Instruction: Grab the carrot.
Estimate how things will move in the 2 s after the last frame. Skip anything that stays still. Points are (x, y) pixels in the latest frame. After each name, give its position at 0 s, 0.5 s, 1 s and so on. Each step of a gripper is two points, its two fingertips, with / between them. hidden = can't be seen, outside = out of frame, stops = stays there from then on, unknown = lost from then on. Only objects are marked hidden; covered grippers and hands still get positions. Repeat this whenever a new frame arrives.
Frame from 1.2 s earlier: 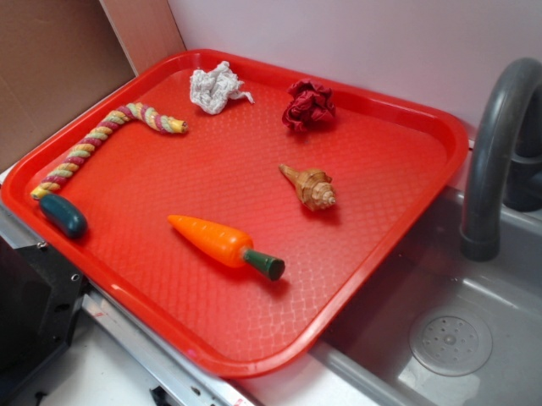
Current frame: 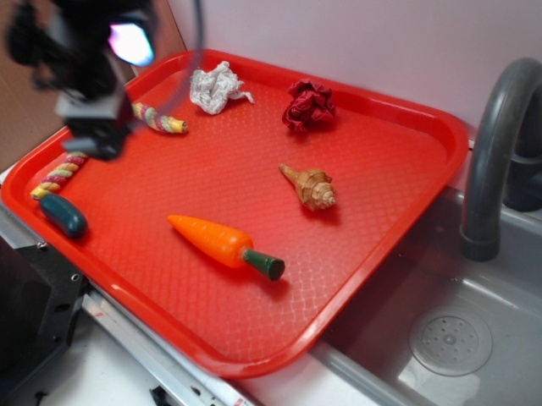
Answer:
robot's right gripper: (154, 64)/(130, 135) (238, 162)/(178, 213) (257, 211)/(197, 255) (272, 234)/(218, 281) (258, 225)/(226, 267)

